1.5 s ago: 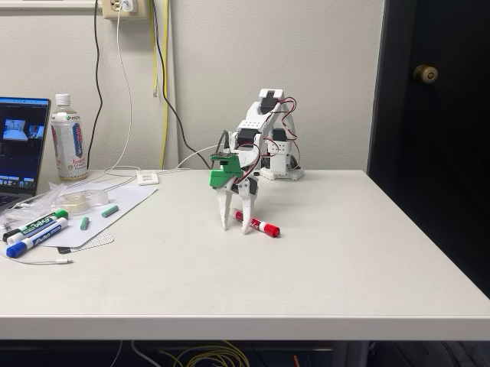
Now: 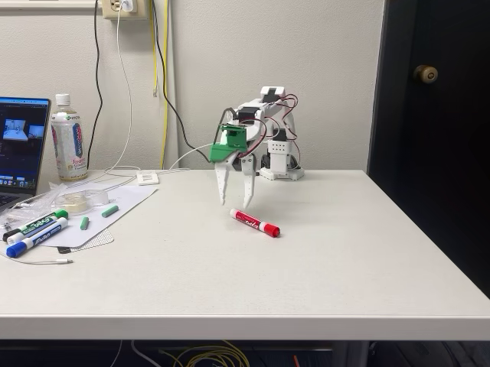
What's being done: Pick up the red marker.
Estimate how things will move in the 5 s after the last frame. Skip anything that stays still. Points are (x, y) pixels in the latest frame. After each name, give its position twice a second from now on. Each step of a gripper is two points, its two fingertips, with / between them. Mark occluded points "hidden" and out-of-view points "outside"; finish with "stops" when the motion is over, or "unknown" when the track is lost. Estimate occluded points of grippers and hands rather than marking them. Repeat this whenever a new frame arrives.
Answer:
red marker: (255, 222) (255, 222) (255, 222) (255, 222) (255, 222) (255, 222) (256, 222) (259, 221) (263, 220) (266, 216) (270, 213)
white robot gripper: (223, 205)/(245, 209) (220, 206)/(243, 210) (229, 211)/(259, 213) (233, 219)/(267, 222) (235, 221)/(268, 222) (238, 222)/(268, 223) (245, 224)/(270, 223) (256, 226)/(271, 223) (259, 226)/(272, 223) (262, 222)/(274, 220) (266, 218)/(277, 217)

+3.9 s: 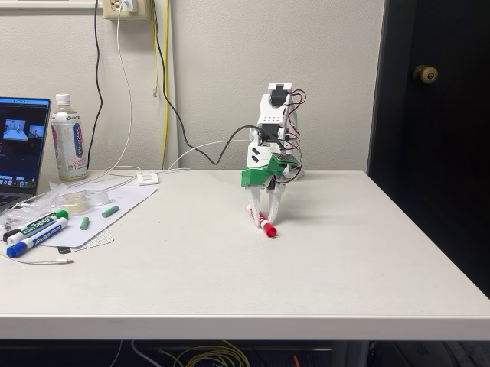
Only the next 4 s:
red marker: (262, 221) (266, 217) (270, 213) (272, 203) (273, 160) (273, 115) (281, 109) (287, 104) (290, 102)
white robot gripper: (258, 227)/(271, 223) (262, 223)/(274, 221) (265, 219)/(276, 218) (268, 205)/(280, 206) (265, 166)/(272, 161) (268, 120)/(267, 112) (276, 114)/(275, 106) (282, 109)/(282, 101) (286, 106)/(286, 99)

